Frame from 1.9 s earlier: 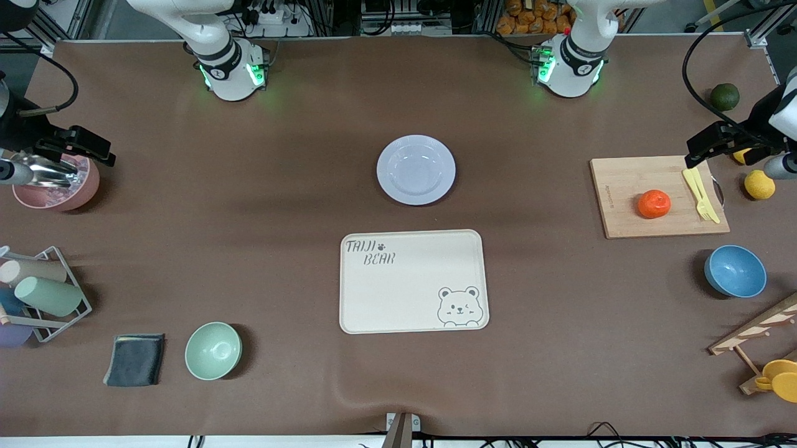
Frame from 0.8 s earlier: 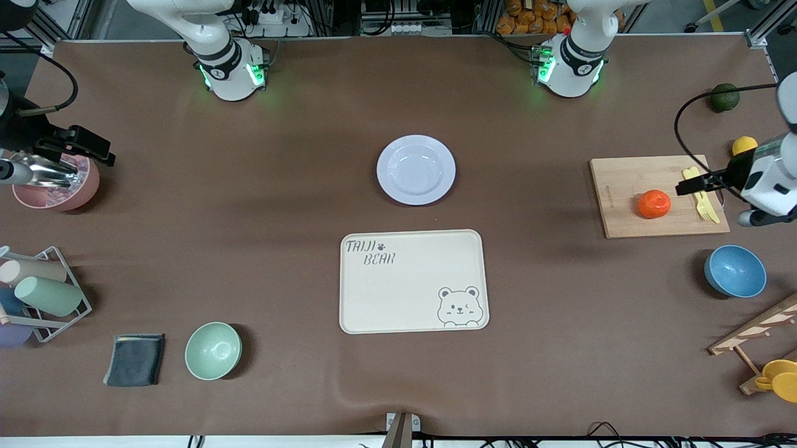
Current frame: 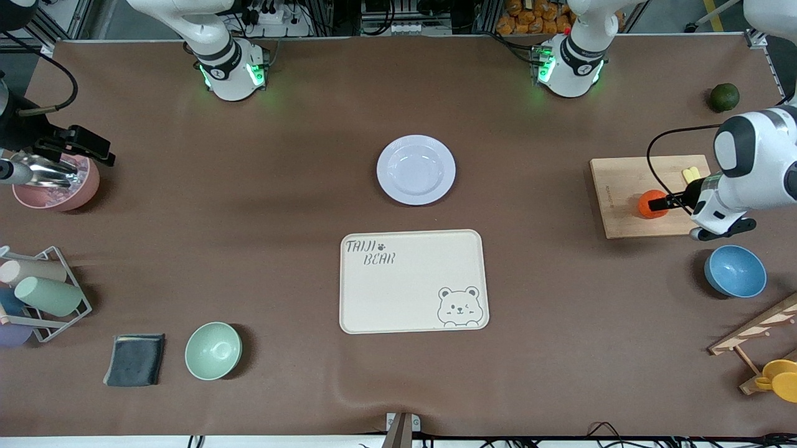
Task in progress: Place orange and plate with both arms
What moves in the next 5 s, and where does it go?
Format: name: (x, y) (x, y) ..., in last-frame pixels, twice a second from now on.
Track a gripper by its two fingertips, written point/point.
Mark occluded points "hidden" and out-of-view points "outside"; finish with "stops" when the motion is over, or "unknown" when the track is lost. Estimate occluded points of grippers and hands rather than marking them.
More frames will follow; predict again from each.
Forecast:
orange: (654, 204) (654, 204) (653, 204) (649, 216) (606, 237) hidden hidden hidden hidden (413, 172) (413, 172)
robot's left gripper: (652, 205)/(684, 197) (644, 210)/(675, 202) (639, 213)/(668, 206) (640, 222)/(663, 220) (592, 241)/(618, 244) (457, 200)/(482, 199) (402, 174)/(423, 170) (400, 178)/(428, 173) (409, 193)/(444, 184) (477, 209)/(516, 194) (583, 201)/(631, 195)
robot's right gripper: (62, 158)/(111, 161) (62, 158)/(111, 161) (65, 158)/(115, 161) (72, 159)/(121, 161) (102, 170)/(149, 171) (150, 193)/(192, 190) (167, 188)/(202, 187) (179, 184)/(212, 183) (182, 179)/(214, 179) (198, 176)/(229, 175) (276, 172)/(306, 165)

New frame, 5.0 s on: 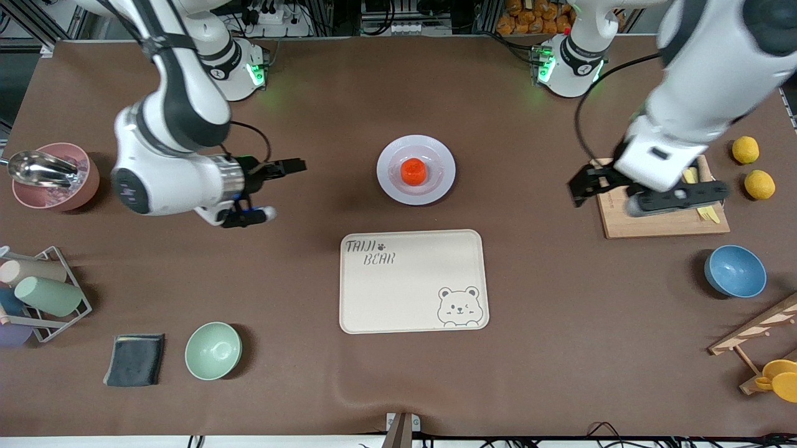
orange: (413, 172) (413, 172) (413, 172) (413, 172) (413, 172) (417, 172) (421, 173) (429, 182) (436, 191) (439, 209) (427, 257)
pale lavender plate: (416, 169) (416, 169) (416, 169) (416, 169) (416, 169) (419, 170) (424, 171) (427, 177) (430, 184) (430, 199) (418, 246)
robot's left gripper: (580, 202)/(627, 195) (661, 194)/(712, 194) (673, 184)/(725, 185) (679, 170)/(732, 171) (675, 169)/(728, 170) (674, 166)/(727, 168) stops
robot's right gripper: (274, 172)/(304, 165) (314, 174)/(339, 165) (332, 176)/(354, 170) (354, 167)/(373, 159) (366, 165)/(384, 158) (379, 162)/(394, 156) (394, 162)/(397, 162) (399, 163)/(400, 163) (403, 165)/(405, 165) (402, 184)/(403, 183) (390, 228)/(391, 228)

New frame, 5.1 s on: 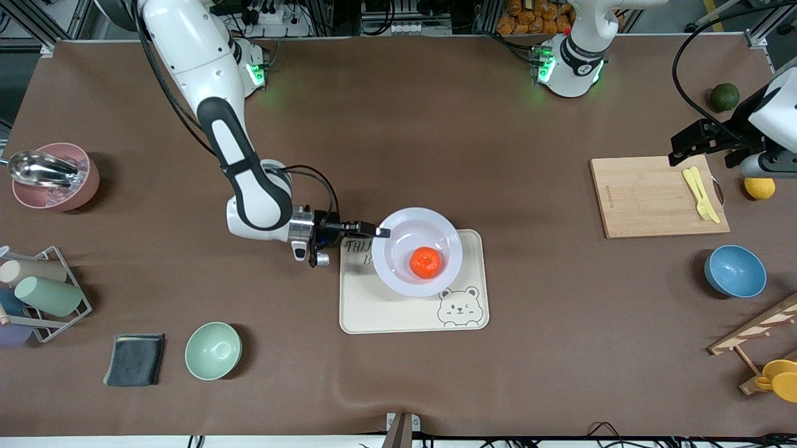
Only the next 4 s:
orange: (426, 263) (424, 272) (422, 281) stops
pale lavender plate: (417, 251) (415, 262) (413, 272) stops
robot's left gripper: (672, 162)/(724, 163) (669, 166)/(719, 167) (666, 167)/(717, 169) (666, 168)/(717, 169) (667, 160)/(718, 162) (673, 145)/(728, 147) stops
robot's right gripper: (390, 233)/(391, 232) (387, 253)/(388, 253) (386, 257)/(389, 257) (359, 268)/(373, 262) (328, 268)/(350, 257) (235, 245)/(267, 232) (106, 204)/(150, 193) (51, 177)/(100, 177) (43, 175)/(93, 176)

